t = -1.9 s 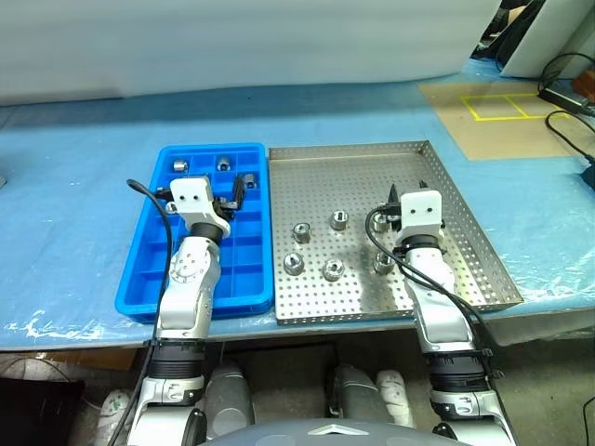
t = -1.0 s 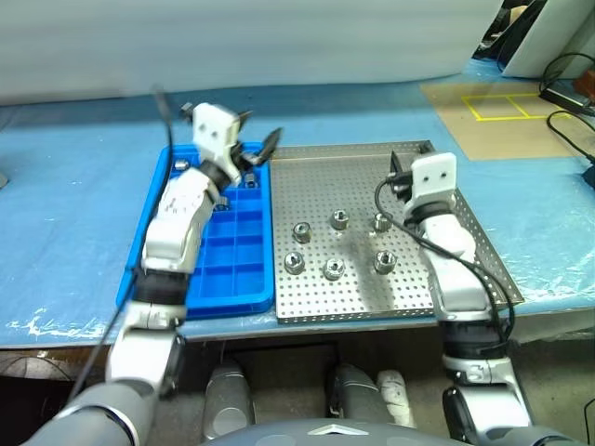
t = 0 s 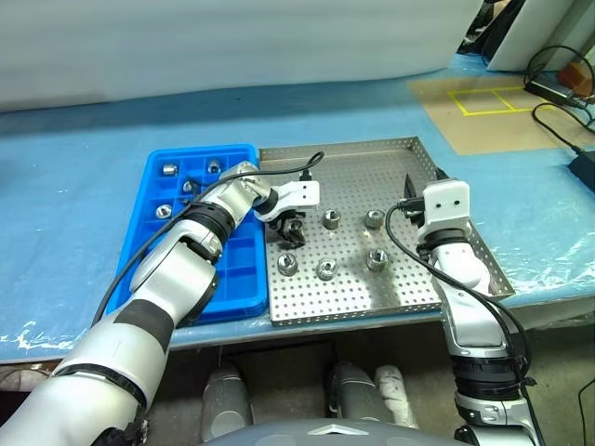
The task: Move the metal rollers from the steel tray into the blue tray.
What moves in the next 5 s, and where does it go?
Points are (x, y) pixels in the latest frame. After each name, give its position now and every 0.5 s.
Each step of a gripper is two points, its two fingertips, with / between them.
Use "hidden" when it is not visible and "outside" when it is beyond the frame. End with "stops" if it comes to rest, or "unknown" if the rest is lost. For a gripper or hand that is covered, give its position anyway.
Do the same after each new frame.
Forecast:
metal roller: (295, 229) (293, 227) (284, 216) (246, 183) (165, 219) (155, 247) (167, 253) hidden hidden hidden hidden
metal roller: (331, 219) (329, 218) (326, 219) (324, 221) (340, 223) (343, 223) (344, 222) (337, 221) (332, 220) (329, 219) (324, 219)
left gripper: (304, 216)/(304, 243) (301, 220)/(299, 240) (292, 208)/(292, 226) (255, 172)/(261, 191) (169, 209)/(179, 225) (159, 237)/(173, 248) (186, 195)/(207, 219) (297, 202)/(300, 231) (297, 235)/(290, 264) (295, 249)/(286, 276) (287, 250)/(280, 276)
right gripper: (407, 173)/(437, 167) (405, 176)/(435, 170) (398, 171)/(428, 166) (371, 149)/(399, 140) (315, 146)/(337, 133) (302, 146)/(323, 132) (317, 148)/(339, 135) (359, 144)/(384, 134) (362, 161)/(387, 153) (367, 170)/(393, 164) (367, 167)/(393, 160)

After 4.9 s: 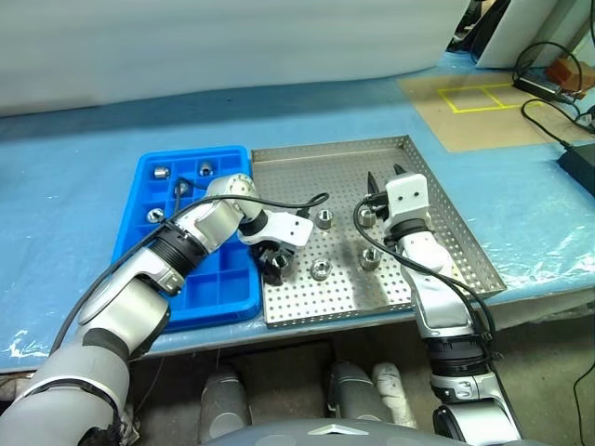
metal roller: hidden hidden hidden (149, 262) (155, 258) (162, 254) hidden hidden (152, 262) (152, 262) hidden
metal roller: (281, 264) (275, 236) (269, 207) (237, 200) (222, 212) (207, 223) (193, 232) (189, 233) (186, 233) (187, 234) hidden
metal roller: (320, 269) (321, 270) (321, 271) (324, 271) (329, 272) (334, 272) (332, 271) (328, 269) (326, 267) (327, 265) (319, 242)
metal roller: (367, 217) (368, 218) (368, 219) (372, 221) (378, 222) (385, 224) (383, 223) (377, 221) stops
metal roller: (370, 258) (371, 259) (371, 260) (376, 261) (381, 263) (386, 265) (384, 264) (379, 262) stops
metal roller: (324, 218) (324, 219) (325, 220) (330, 220) (335, 221) (341, 222) (338, 221) (333, 220) stops
left gripper: (289, 256)/(281, 282) (281, 226)/(279, 250) (272, 196)/(276, 217) (242, 186)/(252, 205) (251, 181)/(264, 203) (261, 176)/(275, 202) (300, 194)/(309, 223) (328, 231)/(328, 261) (341, 256)/(337, 286) (339, 258)/(337, 282) (330, 236)/(330, 256)
right gripper: (368, 170)/(394, 164) (362, 154)/(388, 146) (356, 139)/(382, 129) (338, 138)/(362, 126) (343, 149)/(366, 138) (348, 160)/(370, 149) (359, 186)/(379, 174) (357, 229)/(374, 213) (351, 256)/(367, 237) (354, 266)/(371, 247) (345, 263)/(362, 243)

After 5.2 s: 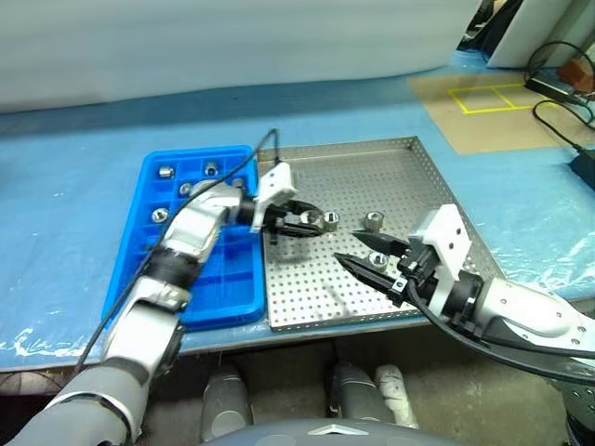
metal roller: hidden (156, 259) (168, 252) (169, 252) hidden hidden hidden hidden hidden hidden hidden
metal roller: (311, 219) (217, 215) (176, 268) (186, 276) (195, 281) (191, 285) (184, 286) (185, 286) (187, 286) stops
metal roller: (374, 221) hidden (391, 226) (390, 225) hidden (383, 222) (379, 223) (379, 223) (381, 222) (350, 219) (278, 215)
metal roller: (377, 262) hidden hidden hidden (390, 265) (385, 263) (382, 262) (382, 262) (382, 262) (382, 262) hidden
metal roller: (330, 221) (337, 221) hidden hidden (345, 222) (341, 220) (338, 220) (337, 220) (337, 220) (337, 220) hidden
left gripper: (322, 213)/(324, 231) (221, 206)/(234, 218) (183, 257)/(194, 271) (203, 221)/(219, 239) (245, 201)/(261, 225) (269, 212)/(285, 234) (279, 220)/(295, 241) (282, 225)/(298, 246) (284, 226)/(301, 248) (265, 222)/(283, 244) (216, 212)/(236, 232)
right gripper: (334, 254)/(351, 233) (282, 248)/(295, 225) (263, 256)/(274, 231) (276, 244)/(289, 221) (355, 207)/(370, 197) (375, 203)/(391, 195) (377, 212)/(394, 204) (375, 217)/(391, 209) (371, 223)/(385, 214) (339, 224)/(352, 213) (267, 222)/(280, 207)

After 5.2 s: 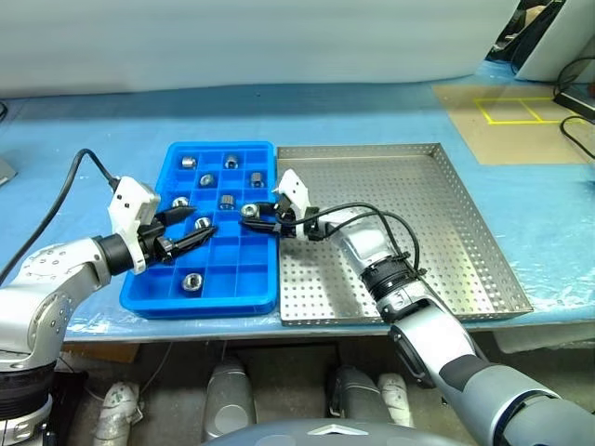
metal roller: (249, 213) (249, 217) (249, 220) (247, 223) (246, 224) (244, 224) (245, 224) (250, 222) stops
metal roller: hidden hidden hidden (383, 263) (381, 262) (373, 246) (329, 223) (273, 235) (259, 254) (258, 268) (256, 277)
left gripper: (196, 208)/(217, 228) (212, 214)/(232, 234) (231, 218)/(249, 238) (248, 221)/(264, 242) (254, 221)/(269, 242) (253, 217)/(267, 239) (224, 214)/(239, 236) (191, 220)/(209, 242) (196, 226)/(216, 247) (210, 226)/(228, 246) (224, 223)/(241, 244)
right gripper: (239, 221)/(251, 204) (279, 232)/(291, 212) (329, 243)/(342, 221) (373, 259)/(386, 236) (370, 263)/(381, 245) (360, 250)/(371, 236) (317, 230)/(326, 214) (262, 243)/(268, 227) (249, 261)/(254, 246) (286, 231)/(296, 215) (321, 212)/(337, 196)

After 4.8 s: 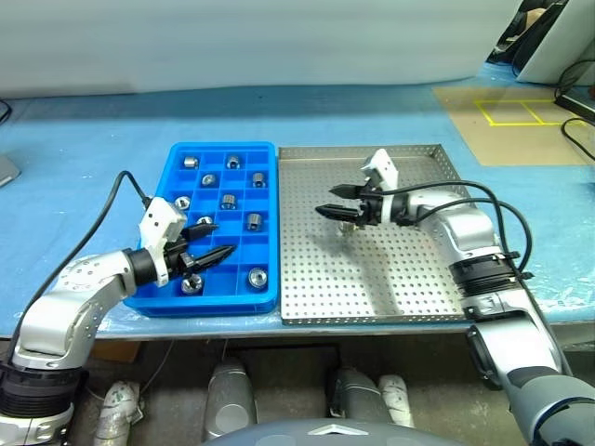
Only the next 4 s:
metal roller: (205, 223) hidden hidden (197, 226) (209, 221) (216, 218) hidden hidden hidden
metal roller: (192, 283) (188, 286) (188, 286) (186, 287) (196, 281) (202, 277) (196, 281) (188, 286) (188, 286)
metal roller: (347, 224) (343, 221) (344, 220) (306, 188) (222, 236) (234, 251) (229, 252) (218, 255) (218, 255)
left gripper: (218, 226)/(236, 246) (233, 218)/(248, 240) (235, 219)/(249, 242) (192, 210)/(210, 230) (176, 225)/(197, 245) (186, 223)/(208, 242) (231, 183)/(252, 199) (267, 187)/(287, 203) (274, 190)/(294, 207)
right gripper: (315, 208)/(329, 190) (330, 218)/(348, 203) (332, 223)/(347, 212) (292, 194)/(307, 180) (210, 248)/(221, 228) (220, 243)/(227, 221) (324, 175)/(343, 164) (353, 188)/(376, 180) (354, 194)/(376, 188)

